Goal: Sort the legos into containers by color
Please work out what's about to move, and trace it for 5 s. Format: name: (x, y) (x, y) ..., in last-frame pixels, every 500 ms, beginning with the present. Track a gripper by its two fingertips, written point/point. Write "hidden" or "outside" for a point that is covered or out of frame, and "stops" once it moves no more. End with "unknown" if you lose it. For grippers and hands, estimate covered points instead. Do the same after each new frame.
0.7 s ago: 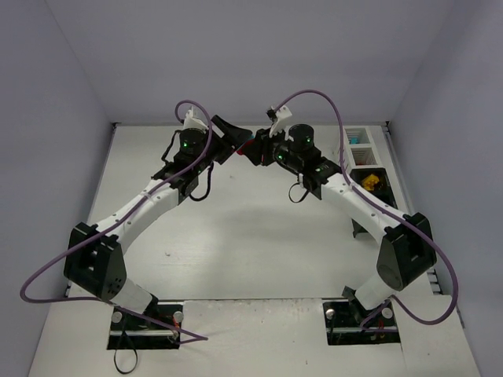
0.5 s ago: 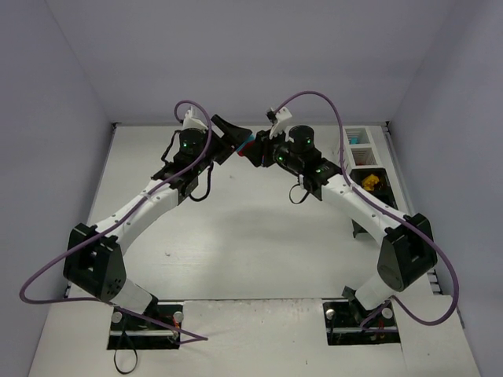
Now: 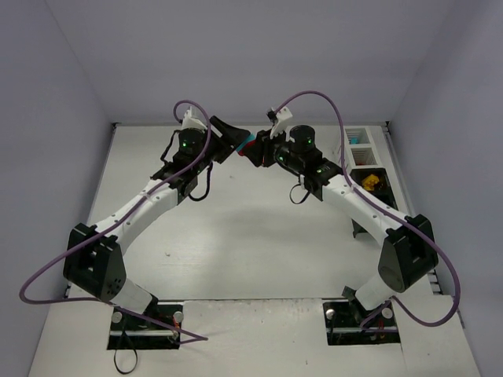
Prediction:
red lego brick: (246, 149) (246, 150) (246, 150) (243, 153) (242, 153) (243, 154) (248, 160) (260, 171) hidden (357, 162) hidden
teal lego brick: (245, 143) (245, 143) (245, 144) hidden hidden hidden (243, 151) (222, 150) (220, 159) (221, 163) (226, 150)
robot's left gripper: (238, 144)/(248, 133) (238, 144)/(248, 134) (238, 144)/(249, 135) (239, 146)/(252, 137) (237, 146)/(251, 137) (237, 145)/(249, 137) (240, 152)/(251, 144) (221, 149)/(231, 139) (216, 157)/(228, 149) (217, 160)/(229, 152) (224, 147)/(235, 138)
robot's right gripper: (243, 151)/(250, 147) (242, 152)/(249, 148) (242, 153)/(249, 149) (240, 154)/(247, 150) (240, 154)/(247, 150) (240, 156)/(247, 152) (246, 165)/(253, 160) (281, 162)/(289, 159) (362, 141)/(372, 144) (347, 149)/(368, 154) (272, 138)/(290, 130)

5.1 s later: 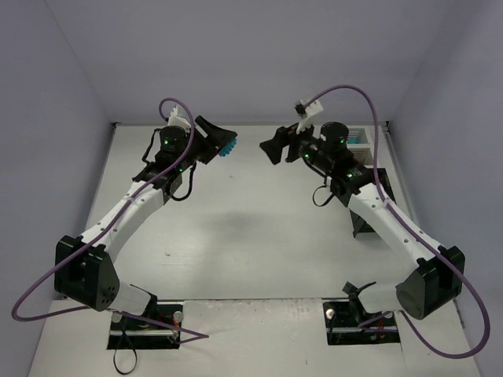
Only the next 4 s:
teal lego brick: (227, 147) (235, 144) (248, 142) (301, 131) (338, 135) (355, 140) stops
robot's left gripper: (226, 145)/(236, 136) (233, 143)/(242, 131) (234, 142)/(243, 129) (203, 149)/(218, 133) (171, 176)/(195, 167) (158, 188)/(185, 181) (148, 184)/(176, 177) (126, 184)/(159, 177) (114, 196)/(147, 188)
robot's right gripper: (261, 144)/(279, 134) (229, 155)/(245, 143) (232, 141)/(239, 136) (288, 130)/(296, 127) (346, 127)/(355, 127) (352, 132)/(365, 132) (344, 129)/(371, 129) (358, 127)/(395, 125) (348, 167)/(384, 166)

